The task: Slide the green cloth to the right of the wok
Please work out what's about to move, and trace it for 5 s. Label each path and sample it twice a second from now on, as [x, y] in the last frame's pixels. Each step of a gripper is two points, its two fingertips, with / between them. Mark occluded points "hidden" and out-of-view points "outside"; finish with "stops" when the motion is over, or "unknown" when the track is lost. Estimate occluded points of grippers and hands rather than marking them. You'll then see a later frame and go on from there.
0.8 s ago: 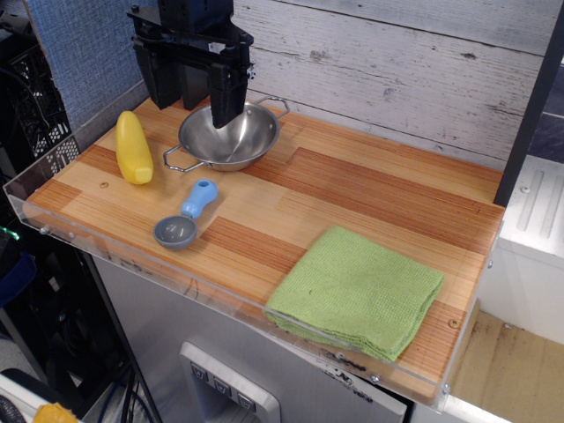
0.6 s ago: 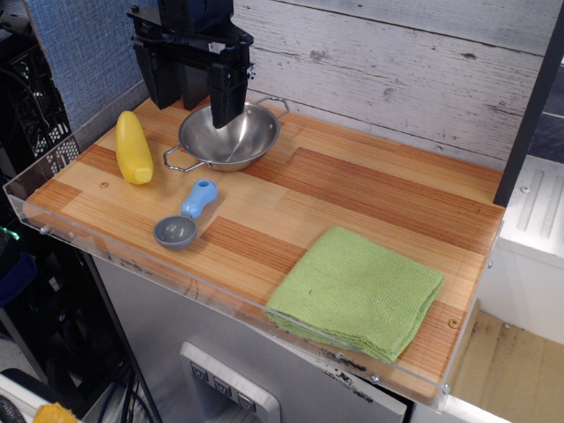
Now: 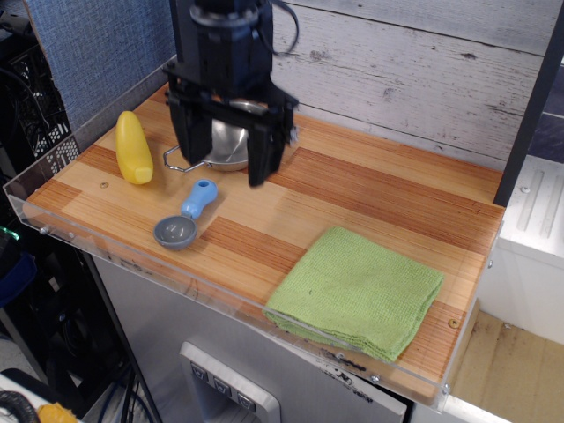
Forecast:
green cloth: [355, 293] [355, 293] [355, 293] [356, 293] [390, 259] [419, 208] [425, 187] [397, 180] [368, 179] stops
black gripper: [194, 165]/[256, 186] [257, 237]/[324, 263] [300, 281]/[367, 310] [310, 284]/[371, 313] [343, 249]/[403, 274] [377, 201]/[434, 224] [385, 182]/[439, 203] [357, 175]/[410, 194] [327, 163]/[382, 177] [325, 132]/[385, 144] [316, 98]/[380, 108]

